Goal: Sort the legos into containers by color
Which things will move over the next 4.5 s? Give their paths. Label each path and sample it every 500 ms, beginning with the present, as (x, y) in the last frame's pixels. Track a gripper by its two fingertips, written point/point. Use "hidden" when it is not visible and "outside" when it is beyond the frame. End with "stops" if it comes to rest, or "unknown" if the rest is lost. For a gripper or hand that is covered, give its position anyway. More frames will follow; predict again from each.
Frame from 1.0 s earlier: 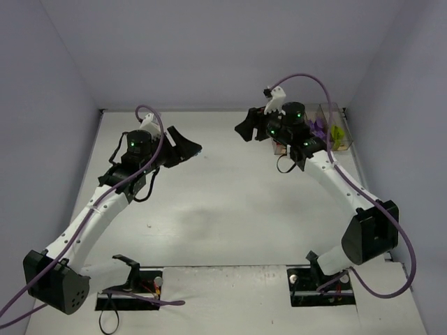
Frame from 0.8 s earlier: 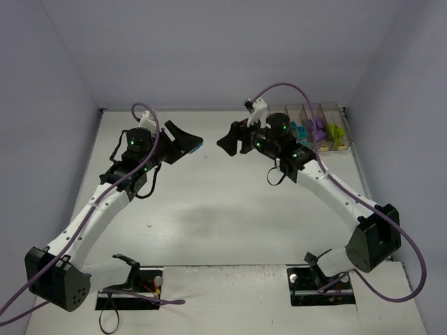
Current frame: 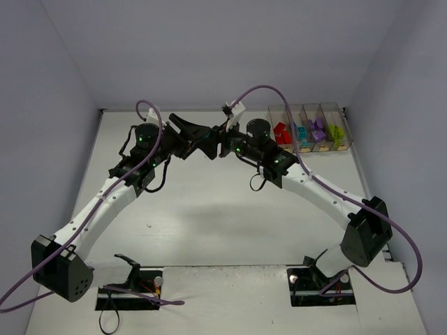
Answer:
teal lego brick: (203, 139) (216, 136) (245, 128) hidden (294, 128) hidden (294, 131) stops
robot's left gripper: (203, 139)/(208, 130) (201, 140)/(208, 129) (167, 148)/(185, 141) (156, 165)/(177, 164) (156, 166)/(177, 166) (157, 167)/(178, 167) (150, 163)/(171, 163) (128, 165)/(152, 162) (130, 172)/(153, 169) (132, 174)/(154, 170)
robot's right gripper: (196, 144)/(204, 137) (199, 140)/(203, 136) (254, 125)/(259, 123) (292, 128)/(298, 128) (295, 135)/(300, 134) (290, 136)/(306, 135) (297, 121)/(321, 122) (305, 152)/(331, 156) (309, 164)/(335, 169) (308, 168)/(334, 173)

